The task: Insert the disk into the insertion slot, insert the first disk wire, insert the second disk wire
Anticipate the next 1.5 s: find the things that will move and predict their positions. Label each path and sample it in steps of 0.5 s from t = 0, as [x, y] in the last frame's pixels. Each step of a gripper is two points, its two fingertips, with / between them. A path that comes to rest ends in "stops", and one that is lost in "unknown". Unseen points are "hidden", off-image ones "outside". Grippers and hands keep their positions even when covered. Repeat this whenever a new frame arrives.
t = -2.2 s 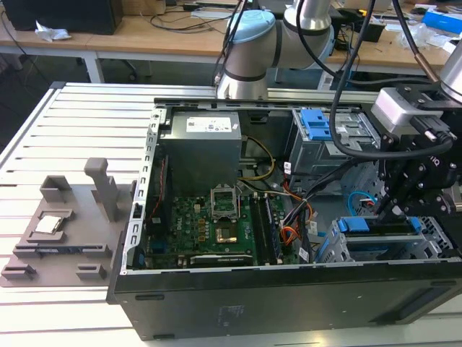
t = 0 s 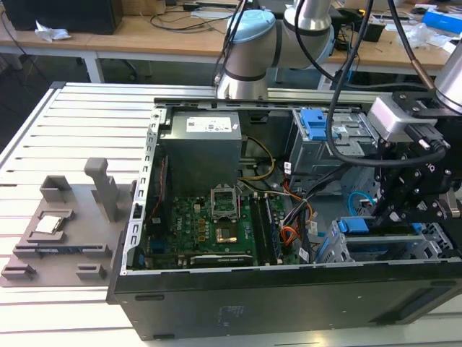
gripper: [377, 217]/[379, 221] [383, 205]/[388, 213] [395, 196]/[395, 197] [396, 194]/[396, 195]

